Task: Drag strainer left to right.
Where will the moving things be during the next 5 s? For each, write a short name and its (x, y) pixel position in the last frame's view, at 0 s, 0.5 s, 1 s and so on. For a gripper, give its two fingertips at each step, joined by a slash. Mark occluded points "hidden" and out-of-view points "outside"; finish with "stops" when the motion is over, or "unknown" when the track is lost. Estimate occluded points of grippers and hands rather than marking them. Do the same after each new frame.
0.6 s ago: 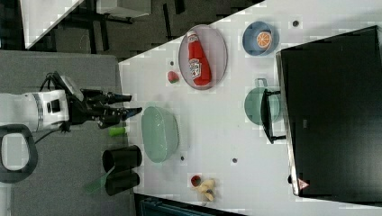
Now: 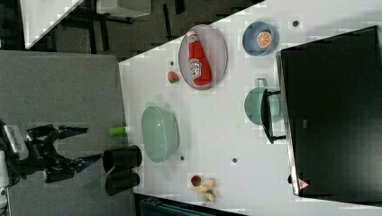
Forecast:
green oval strainer: (160, 134) (160, 134) (160, 134) (160, 134) (160, 134) (162, 134) (163, 134) (169, 133) (184, 131) (197, 132) (211, 130)
black robot gripper: (88, 129)/(102, 156) (100, 133)/(110, 158) (113, 136)/(119, 159) (136, 133)/(137, 155) (158, 128)/(159, 149) (162, 126)/(163, 147) (166, 123)/(167, 144) (173, 119)/(174, 142) (188, 115)/(190, 140) (203, 116)/(205, 141) (220, 112)/(222, 139)

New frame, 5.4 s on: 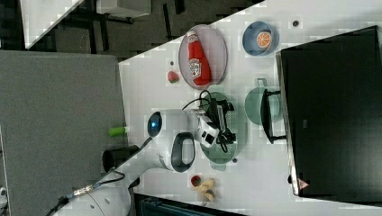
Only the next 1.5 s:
black robot gripper: (233, 109)/(235, 137) (202, 110)/(210, 135) (171, 111)/(185, 133) (154, 112)/(171, 131)

